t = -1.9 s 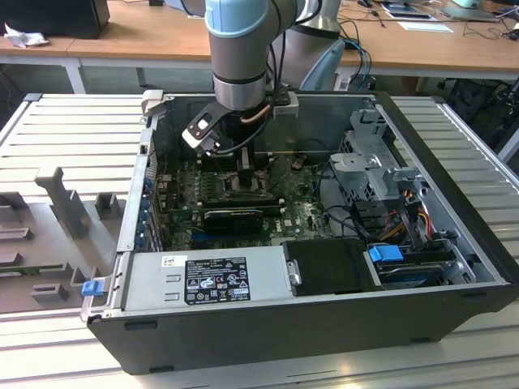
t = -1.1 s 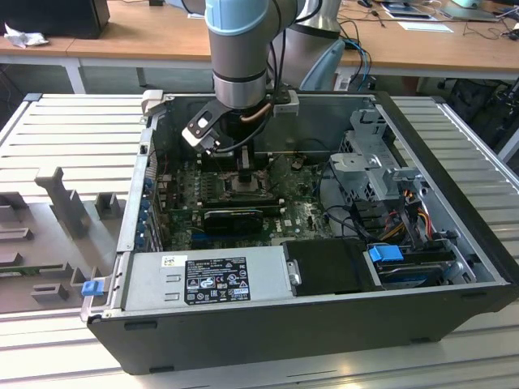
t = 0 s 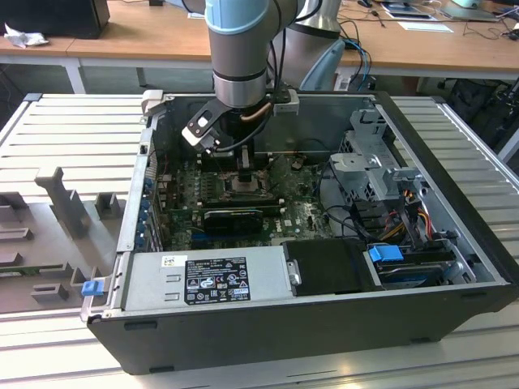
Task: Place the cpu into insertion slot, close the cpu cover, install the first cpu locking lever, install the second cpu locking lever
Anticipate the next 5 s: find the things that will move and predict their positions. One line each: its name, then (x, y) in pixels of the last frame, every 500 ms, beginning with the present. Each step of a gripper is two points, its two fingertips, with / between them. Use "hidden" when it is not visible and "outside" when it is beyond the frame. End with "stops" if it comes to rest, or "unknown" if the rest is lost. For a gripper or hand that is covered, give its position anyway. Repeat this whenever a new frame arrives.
gripper: (245, 181)/(245, 181) (245, 181)/(245, 180) (245, 181)/(245, 180) (245, 180)/(245, 179) (249, 179)/(249, 179) (250, 175)/(250, 175) (253, 172)/(253, 171) (256, 164)/(256, 163) (259, 161)/(259, 161) (260, 154)/(260, 154) (265, 151)/(265, 151)

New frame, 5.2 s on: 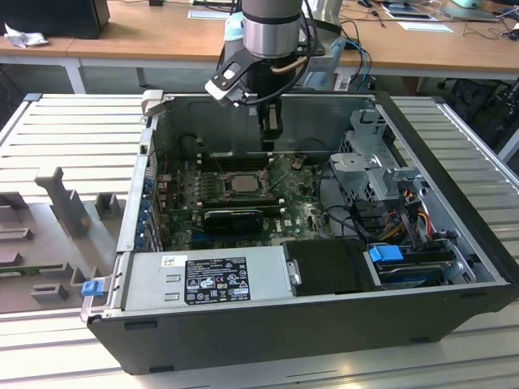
metal CPU socket cover: (277, 172) (277, 172) (277, 172) (277, 172) (277, 172) (277, 172) (275, 171) (272, 170) (268, 169) (262, 169) (255, 171)
gripper: (267, 151)/(267, 150) (279, 152)/(279, 152) (281, 156)/(281, 156) (288, 158)/(288, 158) (293, 159)/(293, 159) (296, 162)/(296, 162) (291, 164)/(291, 164) (287, 165)/(287, 164) (281, 165)/(281, 165) (274, 165)/(273, 165) (260, 167)/(260, 167)

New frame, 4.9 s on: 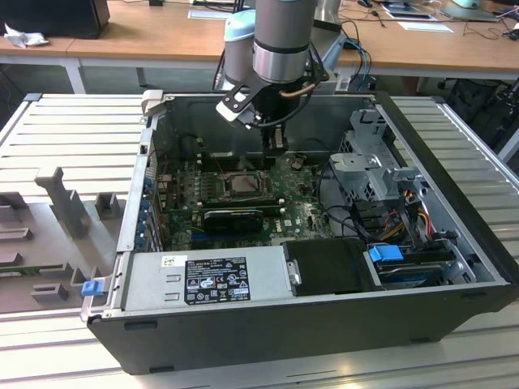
metal CPU socket cover: (256, 170) (250, 175) (247, 179) (245, 181) stops
gripper: (264, 166)/(264, 165) (251, 171)/(251, 171) (249, 174)/(249, 174) (249, 176)/(249, 176) (245, 177)/(245, 176) (242, 177)/(242, 176) (241, 176)/(241, 175) (241, 174)/(241, 174) (241, 171)/(241, 171) (241, 163)/(241, 163) (242, 156)/(242, 156)

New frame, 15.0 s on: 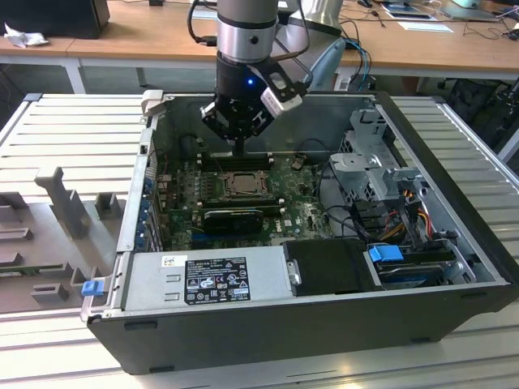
gripper: (238, 155)/(237, 155) (236, 156)/(235, 156) (226, 158)/(225, 158) (226, 159)/(225, 159) (225, 160)/(225, 160) (213, 161)/(213, 161) (205, 161)/(205, 161) (204, 158)/(204, 158) (204, 155)/(204, 155) (207, 155)/(207, 155) (213, 155)/(213, 155)

